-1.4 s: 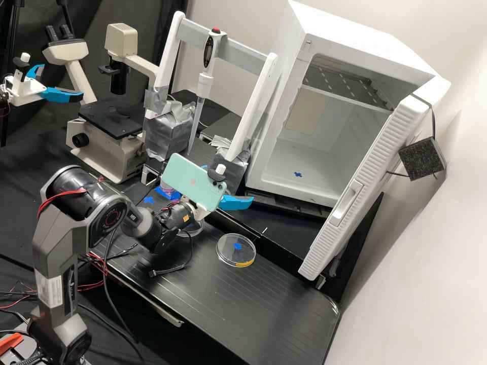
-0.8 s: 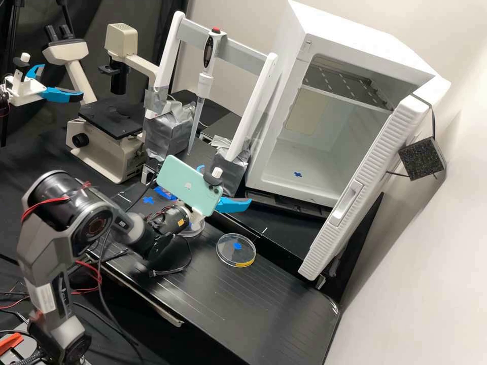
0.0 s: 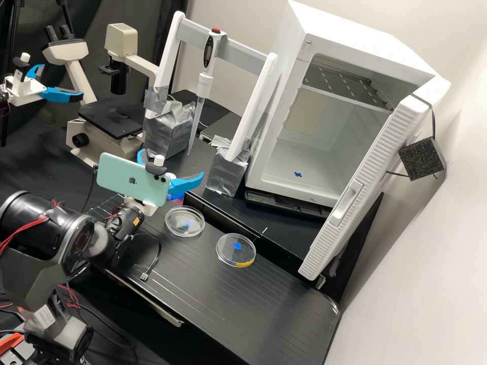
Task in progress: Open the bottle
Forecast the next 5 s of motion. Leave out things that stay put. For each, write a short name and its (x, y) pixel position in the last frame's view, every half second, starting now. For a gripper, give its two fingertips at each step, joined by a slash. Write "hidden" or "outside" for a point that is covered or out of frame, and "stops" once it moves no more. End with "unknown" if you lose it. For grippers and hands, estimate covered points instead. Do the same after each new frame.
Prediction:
robot's right gripper: (205, 175)/(145, 150) (201, 178)/(142, 155) (183, 169)/(175, 166) (183, 173)/(175, 170) (183, 173)/(176, 170) (182, 172)/(174, 169) (181, 171)/(173, 168) (180, 170)/(172, 167) (180, 169)/(172, 166) (181, 160)/(173, 157) (183, 163)/(175, 160)

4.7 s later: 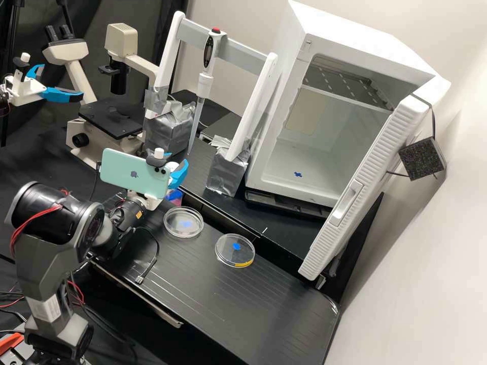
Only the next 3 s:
white bottle cap: (171, 167) (165, 173) (148, 181) (143, 190) (144, 192) (144, 192) hidden
robot's right gripper: (183, 160)/(175, 157) (178, 164)/(170, 161) (159, 174)/(150, 171) (153, 183)/(144, 181) (180, 196)/(117, 178) (186, 185)/(121, 165) (237, 212)/(183, 164)

